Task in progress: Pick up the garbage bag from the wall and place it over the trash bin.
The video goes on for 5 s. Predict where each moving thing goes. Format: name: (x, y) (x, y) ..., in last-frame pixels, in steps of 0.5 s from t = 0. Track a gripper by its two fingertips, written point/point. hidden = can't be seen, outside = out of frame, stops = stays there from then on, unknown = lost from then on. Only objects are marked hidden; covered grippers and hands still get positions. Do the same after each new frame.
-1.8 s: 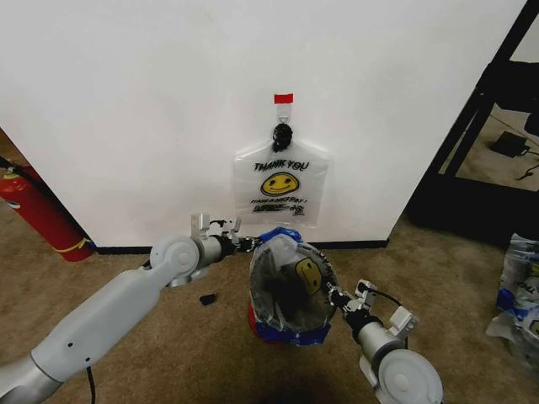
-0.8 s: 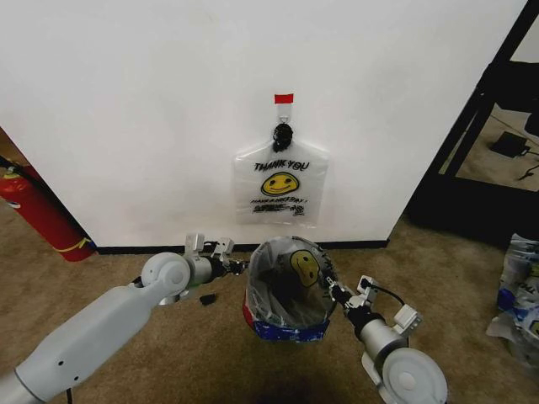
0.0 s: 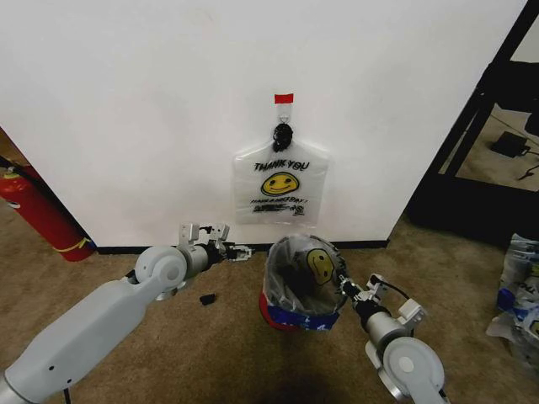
clear smiley garbage bag with blue edge: (305, 282) (318, 274) (324, 272) (327, 273) (324, 272) (320, 271) stops
red trash bin: (301, 285) (312, 279) (318, 277) (321, 277) (317, 276) (313, 275) stops
robot's left gripper: (235, 245)/(256, 248) (231, 252)/(256, 251) (245, 300)/(268, 291) (272, 311)/(291, 298) (289, 311)/(307, 299) (294, 305)/(301, 300) (300, 309)/(300, 309) (300, 309)/(300, 309) (293, 319)/(293, 319) (295, 315)/(300, 312) (297, 311)/(311, 302)
robot's right gripper: (339, 271)/(339, 271) (352, 271)/(352, 271) (358, 272)/(358, 272) (362, 274)/(361, 274) (358, 275)/(358, 275) (355, 273)/(354, 273) stops

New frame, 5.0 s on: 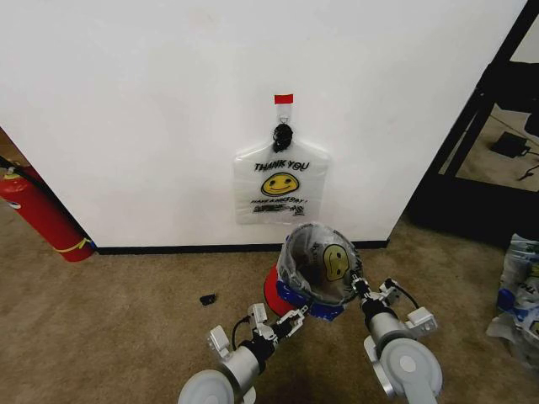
clear smiley garbage bag with blue edge: (319, 270) (318, 269) (317, 268) (315, 270) (314, 271) (313, 275) (302, 291) (291, 297) (290, 295) stops
red trash bin: (312, 274) (311, 273) (309, 272) (308, 273) (308, 274) (308, 279) (299, 294) (290, 299) stops
robot's left gripper: (297, 311)/(311, 302) (298, 303)/(301, 300) (297, 298)/(297, 298) (296, 306)/(296, 306) (289, 313)/(289, 313) (281, 328)/(291, 328) (228, 292)/(254, 287) (218, 287)/(247, 284) (222, 288)/(251, 285) (224, 287)/(253, 284) (227, 295)/(257, 293)
robot's right gripper: (354, 272)/(353, 272) (352, 272)/(351, 272) (351, 271)/(351, 271) (348, 272)/(348, 272) (347, 275)/(347, 274) (349, 274)/(349, 274) (336, 289)/(335, 288) (324, 288)/(324, 288) (323, 288)/(320, 286) (338, 287)/(324, 276) (351, 290)/(327, 279)

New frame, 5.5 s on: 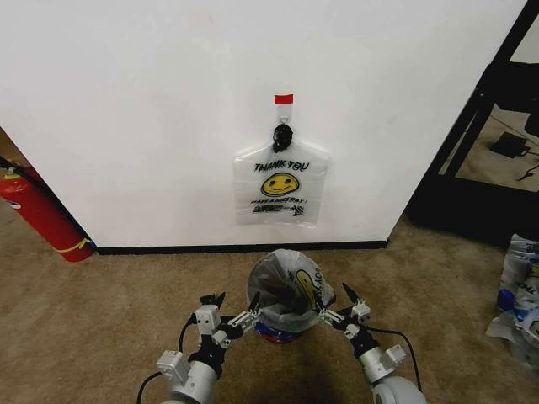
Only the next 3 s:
robot's left gripper: (226, 295)/(258, 294) (226, 297)/(257, 296) (227, 298)/(258, 297) (177, 260)/(214, 260) (149, 264)/(191, 266) stops
robot's right gripper: (342, 284)/(317, 292) (348, 269)/(331, 270) (363, 270)/(344, 266) (450, 297)/(408, 291) (451, 284)/(406, 279) stops

